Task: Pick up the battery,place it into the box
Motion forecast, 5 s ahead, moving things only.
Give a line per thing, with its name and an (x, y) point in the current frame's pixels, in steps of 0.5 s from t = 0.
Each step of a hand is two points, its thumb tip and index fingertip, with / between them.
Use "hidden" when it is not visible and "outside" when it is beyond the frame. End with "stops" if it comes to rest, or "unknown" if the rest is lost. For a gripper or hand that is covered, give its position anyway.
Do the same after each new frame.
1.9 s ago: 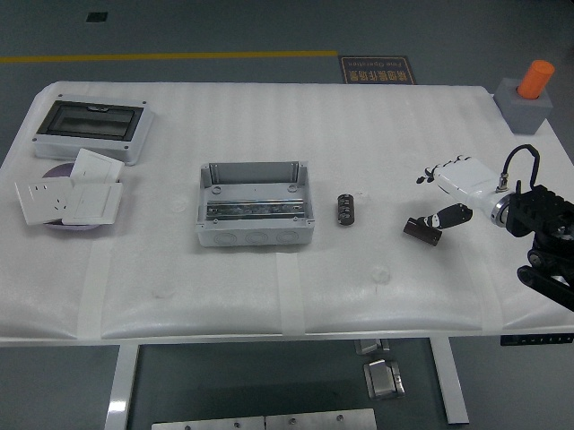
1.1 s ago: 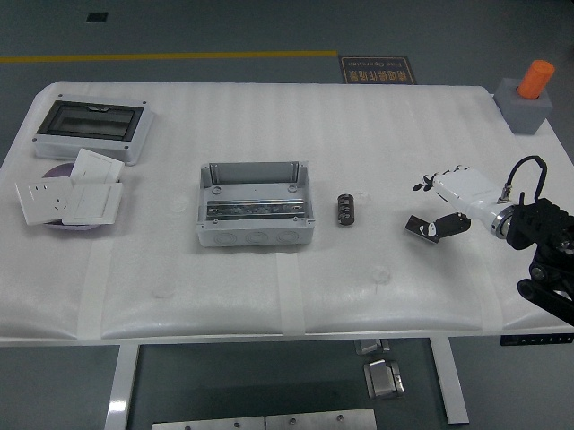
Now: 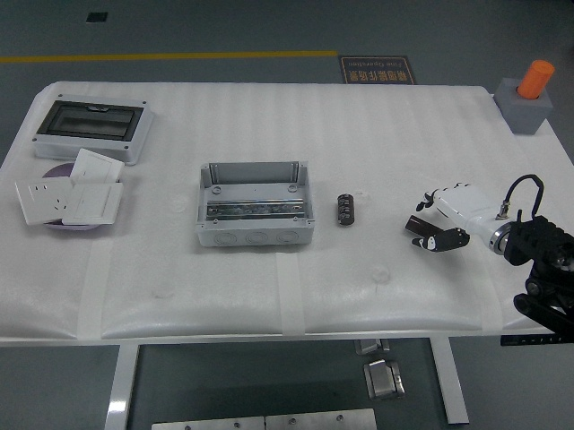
black cylindrical battery: (423, 228) (422, 230) (417, 225) (393, 206) (348, 175) (289, 181) (277, 211) (277, 218) stops
white five-fingered robot hand: (412, 242)/(416, 210) (409, 239)/(413, 216) (405, 230)/(408, 213) (394, 214)/(395, 191) (352, 186)/(350, 158) (295, 192)/(290, 163) (272, 202)/(273, 168) (300, 210)/(303, 150) (329, 215)/(335, 151) (334, 218)/(344, 180) (339, 219)/(348, 183)

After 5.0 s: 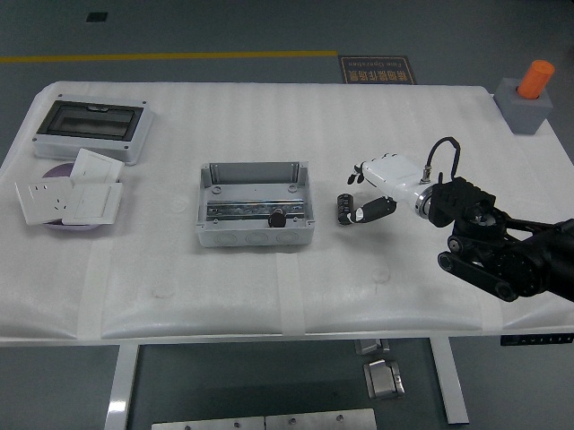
black cylindrical battery: (345, 210) (345, 210) (345, 210) (345, 211) (345, 201) (324, 185) (289, 183) (275, 189) (277, 185) stops
white five-fingered robot hand: (339, 219)/(348, 183) (338, 227)/(346, 191) (338, 228)/(347, 192) (341, 225)/(348, 195) (342, 214)/(348, 185) (322, 198)/(327, 167) (287, 198)/(292, 166) (273, 207)/(276, 158) (297, 186)/(307, 120) (332, 151)/(354, 92) (371, 118)/(397, 72)

